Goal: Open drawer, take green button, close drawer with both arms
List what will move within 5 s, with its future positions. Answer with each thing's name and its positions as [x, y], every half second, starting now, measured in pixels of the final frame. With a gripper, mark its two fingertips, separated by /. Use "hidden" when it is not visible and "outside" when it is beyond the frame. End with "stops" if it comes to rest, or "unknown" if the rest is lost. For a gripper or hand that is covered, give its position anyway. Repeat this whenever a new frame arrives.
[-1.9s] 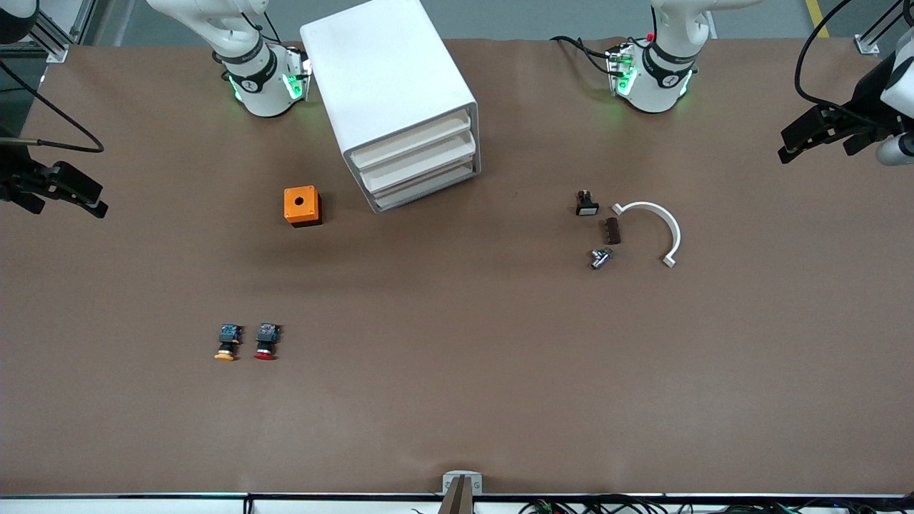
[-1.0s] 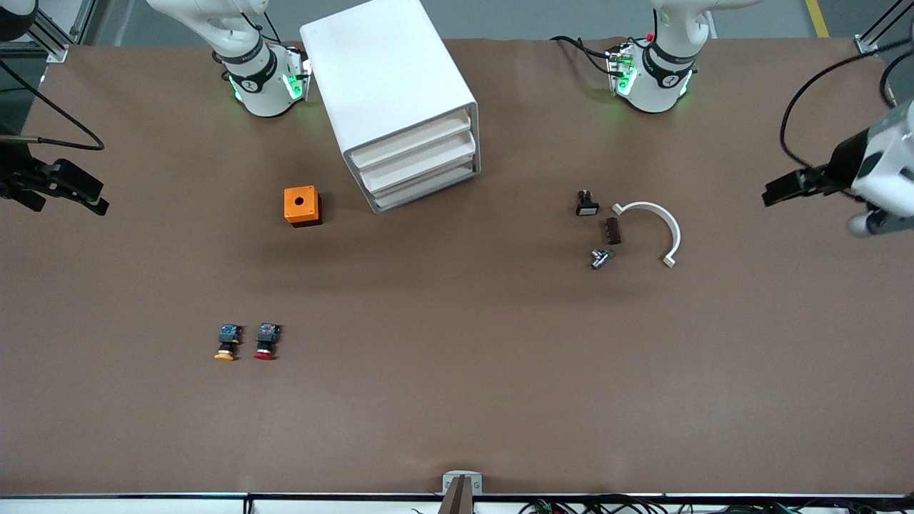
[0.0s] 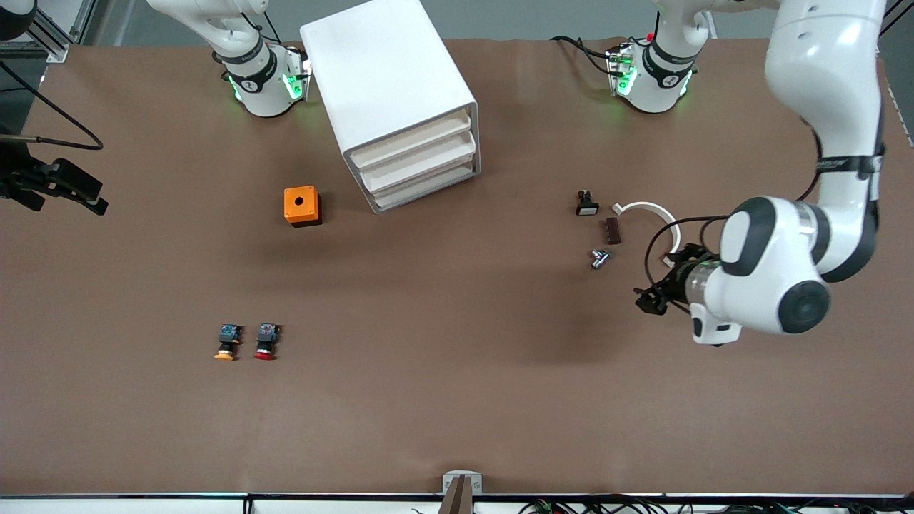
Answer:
white drawer: [407, 148] [407, 148] [407, 148] [407, 148] [407, 148] [407, 148] [417, 166] [429, 190] stops
robot's left gripper: [637, 291]/[665, 258] [553, 293]/[565, 254] [496, 259]/[494, 223] [455, 207]/[450, 186] [437, 181]/[434, 170] [427, 167]/[426, 164] [438, 190]/[437, 187] [455, 223]/[454, 217] [464, 245]/[462, 221] [508, 282]/[504, 249] [537, 291]/[537, 250]
robot's right gripper: [44, 206]/[102, 210] [44, 206]/[102, 210] [44, 206]/[102, 210] [46, 206]/[104, 210] [76, 225]/[128, 231] [182, 241]/[222, 262] [278, 246]/[306, 278] [347, 239]/[370, 274] [397, 218]/[417, 252] [409, 212]/[426, 244] [419, 213]/[434, 240]

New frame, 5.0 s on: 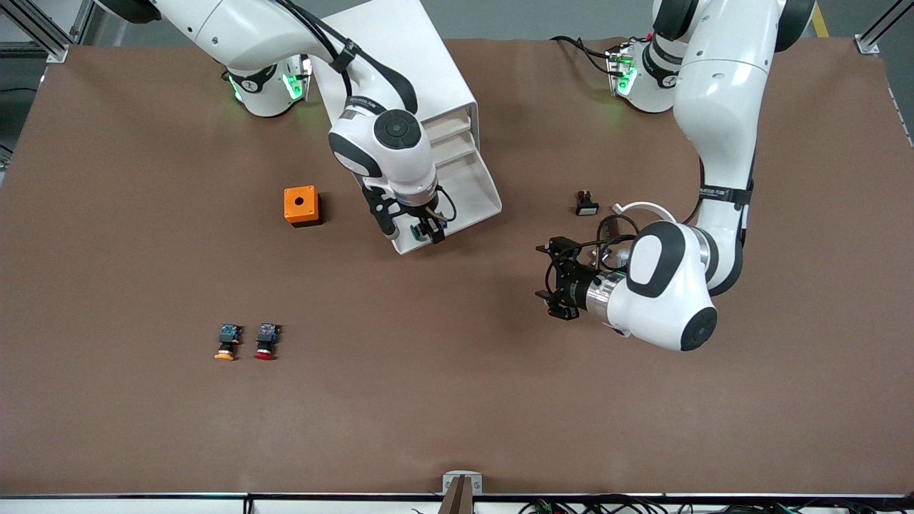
white drawer: [431, 196] [431, 196] [431, 196] [431, 196] [431, 194] [427, 187] [423, 179] [413, 159] [407, 148] stops
green push button: [428, 226] [429, 229] [426, 235] [385, 261] [327, 302] [315, 320] [305, 338] stops
robot's left gripper: [537, 290]/[538, 249] [535, 290]/[551, 250] [532, 289]/[551, 249] [505, 292]/[534, 263] [469, 280]/[501, 259] [451, 255]/[484, 236] [433, 229]/[465, 212] [417, 206]/[449, 190] [408, 191]/[441, 177] stops
robot's right gripper: [420, 213]/[434, 239] [427, 219]/[435, 232] [429, 222]/[437, 234] [382, 250]/[395, 260] [303, 299]/[319, 305] [285, 326]/[301, 328] [294, 333]/[310, 334] [281, 340]/[312, 342] [229, 341]/[269, 340] [141, 310]/[190, 312] [83, 241]/[137, 248]

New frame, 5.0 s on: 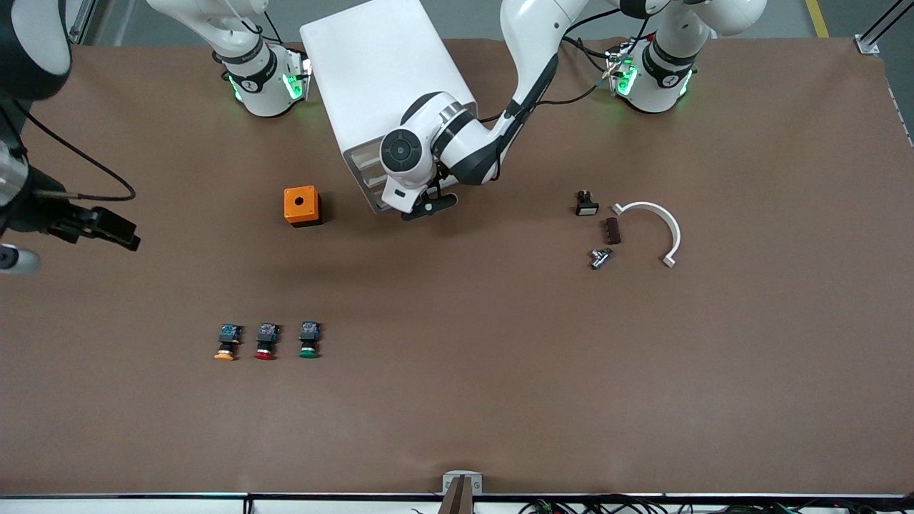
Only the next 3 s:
robot's left gripper: [406, 187]/[440, 175] [434, 231]/[470, 216] [532, 282]/[572, 257] [667, 251]/[717, 229] [766, 218]/[822, 204] [774, 173]/[829, 162] [766, 152]/[824, 143]
robot's right gripper: [78, 237]/[134, 244] [57, 203]/[115, 211] [49, 201]/[106, 209] [42, 201]/[102, 207] stops

